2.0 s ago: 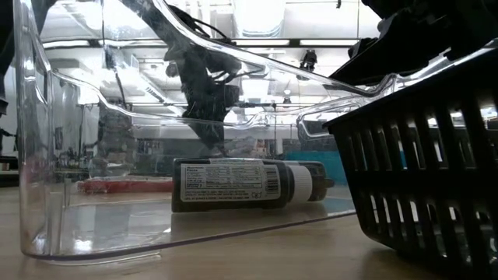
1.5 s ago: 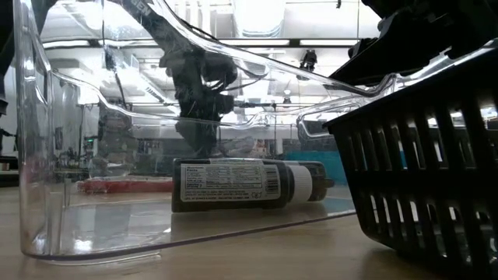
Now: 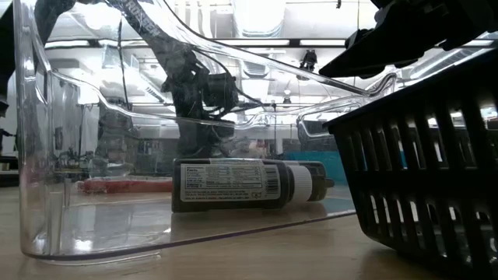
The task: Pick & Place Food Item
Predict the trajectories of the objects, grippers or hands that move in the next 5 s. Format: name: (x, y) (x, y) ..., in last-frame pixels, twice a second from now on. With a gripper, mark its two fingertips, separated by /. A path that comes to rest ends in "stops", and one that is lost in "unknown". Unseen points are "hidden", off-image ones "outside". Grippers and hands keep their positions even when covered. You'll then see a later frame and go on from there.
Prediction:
dark bottle with white cap: hidden hidden hidden hidden (222, 78) (220, 61) (217, 34) (233, 72) (239, 54) (239, 61) (228, 93)
robot's left gripper: (202, 184)/(207, 185) (204, 184)/(206, 184) (202, 174)/(204, 174) (215, 143)/(217, 142) (236, 90)/(237, 86) (232, 69)/(231, 63) (234, 39)/(231, 28) (248, 89)/(244, 80) (257, 56)/(253, 45) (259, 77)/(253, 65) (227, 144)/(218, 138)

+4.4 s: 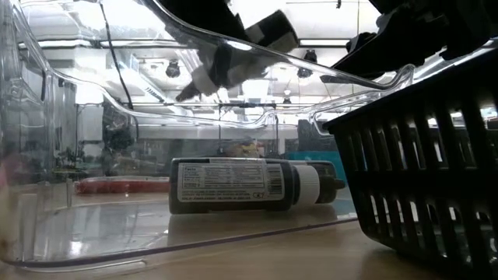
dark bottle with white cap: (241, 54) (230, 86) (219, 118) (214, 130) (193, 168) (185, 183) stops
robot's left gripper: (258, 69)/(253, 58) (234, 133)/(224, 126) (224, 153)/(214, 148) (229, 149)/(213, 141) (241, 143)/(218, 132) (255, 71)/(236, 50) (280, 45)/(277, 35) (238, 36)/(234, 25) (169, 45)/(161, 33) (149, 56)/(139, 43) (150, 55)/(143, 42)
robot's right gripper: (333, 74)/(322, 79) (332, 75)/(322, 79) (332, 75)/(322, 79) (332, 75)/(322, 79) (332, 75)/(322, 79) (333, 76)/(322, 80) (332, 72)/(321, 77) (337, 46)/(324, 56) outside outside outside/(398, 16)

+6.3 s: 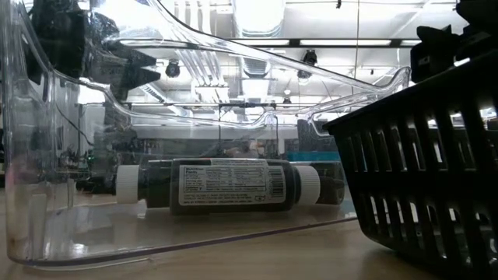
robot's left gripper: (161, 77)/(157, 63) (163, 84)/(158, 68) (176, 93)/(173, 80) (219, 104)/(219, 95) (240, 124)/(238, 120) (260, 132)/(260, 128) (265, 150)/(264, 148) (257, 155)/(256, 153) (260, 164)/(261, 163) (256, 168)/(256, 167) (254, 168)/(254, 169)
robot's right gripper: (456, 11)/(419, 32) (456, 11)/(419, 31) (456, 9)/(420, 28) (446, 13)/(413, 33) (418, 54)/(396, 68) (420, 67)/(398, 79) (421, 74)/(399, 85) (422, 76)/(399, 87) (422, 76)/(399, 87) (422, 76)/(399, 86) (418, 58)/(396, 71)

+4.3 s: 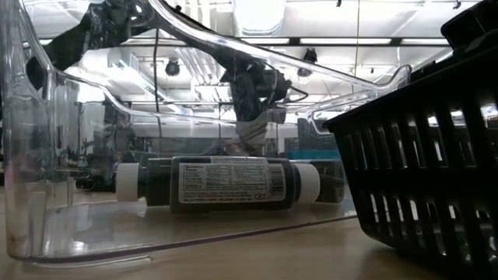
robot's left gripper: (257, 167)/(258, 166) (255, 168)/(255, 168) (254, 169)/(254, 169) (242, 175)/(242, 175) (251, 172)/(247, 172) (261, 156)/(258, 156) (269, 154)/(270, 152) (261, 165)/(263, 163) (248, 179)/(248, 180) (249, 174)/(249, 174) (247, 168)/(247, 168)
robot's right gripper: (422, 76)/(399, 87) (420, 66)/(397, 78) (418, 53)/(396, 66) (418, 52)/(396, 65) (418, 53)/(396, 66) (420, 60)/(397, 73) (420, 63)/(398, 75) (420, 63)/(398, 75) (418, 65)/(396, 76) (416, 56)/(395, 68) (414, 56)/(394, 68)

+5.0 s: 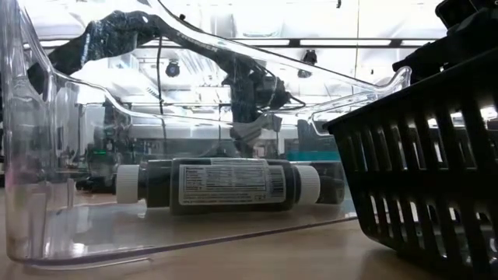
yellow squeeze bottle: hidden hidden hidden (289, 69) (289, 69) (289, 70) (290, 69) (291, 67) (293, 65) (296, 66) (307, 55)
robot's left gripper: (247, 168)/(247, 168) (260, 131)/(260, 131) (271, 96)/(271, 96) (271, 64)/(271, 64) (263, 73)/(263, 73) (268, 68)/(268, 68) (272, 66)/(272, 66) (273, 65)/(273, 65) (274, 59)/(268, 53) (274, 40)/(261, 26) (249, 33)/(228, 11)
robot's right gripper: (414, 56)/(394, 68) (413, 54)/(393, 65) (398, 79)/(382, 83) (377, 56)/(359, 66) (327, 63)/(313, 69) (310, 63)/(298, 68) (304, 63)/(295, 66) (301, 64)/(297, 65) (301, 64)/(301, 64) (302, 65)/(301, 65) (309, 57)/(309, 57)

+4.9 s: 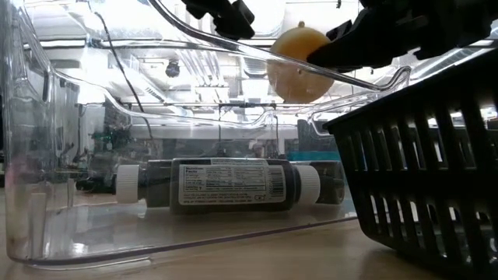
yellow squeeze bottle: (300, 64) (333, 20) (410, 3) (472, 31) (484, 86) (480, 105) (479, 113) (475, 124) (475, 126) (475, 127) (477, 130)
robot's left gripper: (250, 35)/(229, 14) (228, 29)/(213, 7) (215, 36)/(202, 17) (216, 32)/(202, 12) (216, 28)/(202, 8) stops
robot's right gripper: (308, 62)/(307, 62) (334, 14)/(334, 14) outside outside outside outside outside outside/(469, 109) outside/(489, 90) outside outside

